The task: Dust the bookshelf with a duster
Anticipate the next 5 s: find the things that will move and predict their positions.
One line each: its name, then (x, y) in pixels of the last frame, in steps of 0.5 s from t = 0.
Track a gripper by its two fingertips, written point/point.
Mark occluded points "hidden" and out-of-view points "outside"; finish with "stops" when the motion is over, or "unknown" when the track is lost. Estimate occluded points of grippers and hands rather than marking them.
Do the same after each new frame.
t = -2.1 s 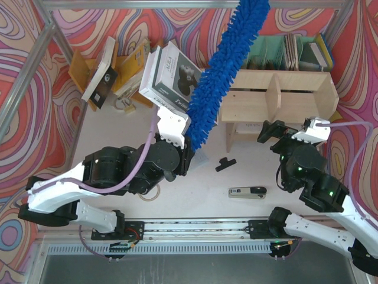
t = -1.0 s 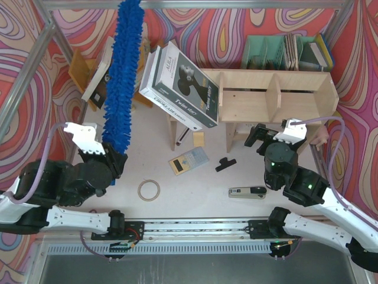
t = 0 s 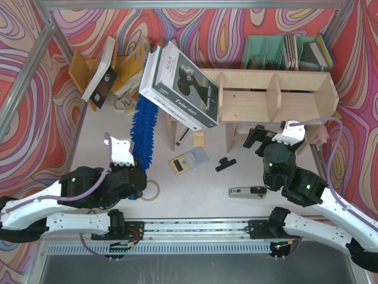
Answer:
blue fluffy duster: (144, 130) (156, 142) (158, 143) (158, 144) (160, 147) (156, 140) (154, 133) (152, 128) (142, 103) (134, 76) (162, 76)
robot's left gripper: (140, 175)/(147, 176) (150, 186)/(156, 187) (154, 194)/(160, 194) (150, 181)/(155, 181) (154, 200)/(159, 200) (149, 177)/(155, 177) (153, 189)/(159, 189) (148, 175)/(154, 176) (119, 161)/(125, 161) (123, 151)/(129, 153) (142, 148)/(147, 152)

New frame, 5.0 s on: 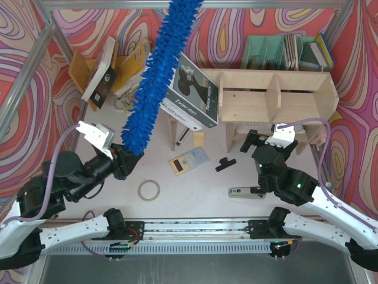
blue fluffy duster: (159, 75) (184, 88) (203, 107) (193, 93) (206, 110) (226, 114) (249, 111) (264, 123) (262, 152) (259, 163) (249, 156)
robot's left gripper: (140, 148)/(145, 152) (156, 151)/(161, 155) (176, 161)/(181, 165) (164, 151)/(169, 155) (177, 163)/(182, 167) (183, 154)/(188, 157) (214, 167)/(219, 172) (223, 174)/(228, 179) (213, 196)/(217, 202) (211, 200)/(215, 205) (207, 193)/(211, 197)
robot's right gripper: (250, 134)/(274, 140) (247, 134)/(271, 140) (247, 134)/(271, 139) (247, 134)/(271, 139) (247, 134)/(271, 139) (247, 134)/(272, 139) (254, 129)/(278, 136) (292, 115)/(313, 126) (290, 114)/(311, 125) (274, 114)/(296, 126) (265, 118)/(287, 129)

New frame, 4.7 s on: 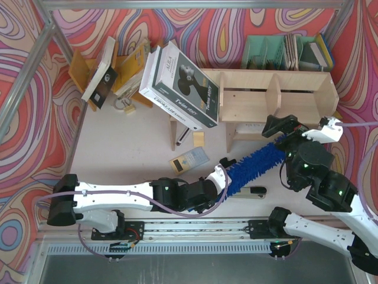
blue fluffy duster: (258, 163) (244, 151) (248, 145) (270, 149) (270, 148) (270, 147) (269, 148) (266, 152) (263, 155) (261, 157) (260, 157)
robot's left gripper: (208, 197)/(211, 202) (205, 189)/(209, 194) (215, 183)/(219, 187) (230, 183)/(234, 188) (206, 180)/(211, 184) (229, 180)/(233, 185) (228, 186)/(232, 191) (226, 186)/(231, 190) (223, 190)/(227, 195) (217, 183)/(221, 188) (204, 180)/(209, 184)
robot's right gripper: (271, 116)/(292, 128) (264, 118)/(286, 130) (267, 122)/(288, 133) (269, 122)/(289, 134) (270, 123)/(290, 135) stops

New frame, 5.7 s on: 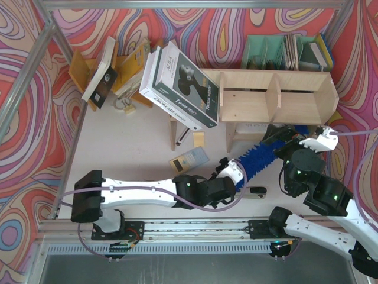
blue fluffy duster: (259, 158) (248, 143) (262, 152) (258, 158) (255, 156) (251, 154) (244, 149) (241, 146) (238, 143) stops
robot's left gripper: (218, 190)/(222, 195) (206, 177)/(211, 180) (221, 188)/(225, 193) (214, 185)/(219, 190) (208, 178)/(213, 182) (221, 188)/(225, 193) (208, 183)/(213, 187) (204, 182)/(210, 186) (213, 183)/(218, 187) (207, 181)/(212, 184) (210, 184)/(215, 187)

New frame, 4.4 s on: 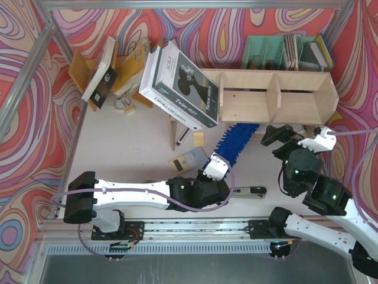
blue fluffy duster: (234, 141) (237, 142) (240, 143) (244, 146) (253, 159) (260, 169) (252, 161) (244, 154) (239, 149) (248, 150) (258, 153)
robot's left gripper: (207, 181)/(212, 184) (209, 184)/(215, 187) (208, 181)/(214, 184) (208, 188)/(213, 192) (210, 196)/(214, 201) (212, 199)/(215, 204) (219, 194)/(222, 199) (210, 191)/(214, 196) (195, 187)/(199, 191) (201, 186)/(205, 190) (219, 185)/(223, 190)

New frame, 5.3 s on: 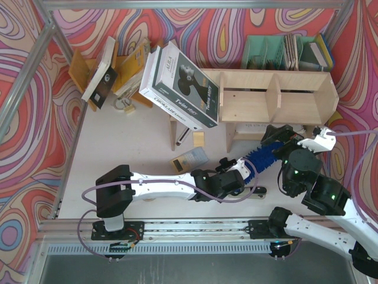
blue fluffy duster: (264, 157) (266, 160) (263, 157) (263, 155) (265, 153) (266, 151) (266, 149) (266, 152) (266, 158) (256, 156) (247, 153)
robot's left gripper: (221, 188)/(225, 192) (220, 191)/(223, 196) (222, 185)/(226, 190) (218, 189)/(222, 193) (226, 179)/(230, 183) (224, 183)/(228, 187) (226, 178)/(230, 182) (226, 181)/(229, 185) (224, 185)/(227, 190) (218, 191)/(221, 196) (200, 189)/(205, 192)

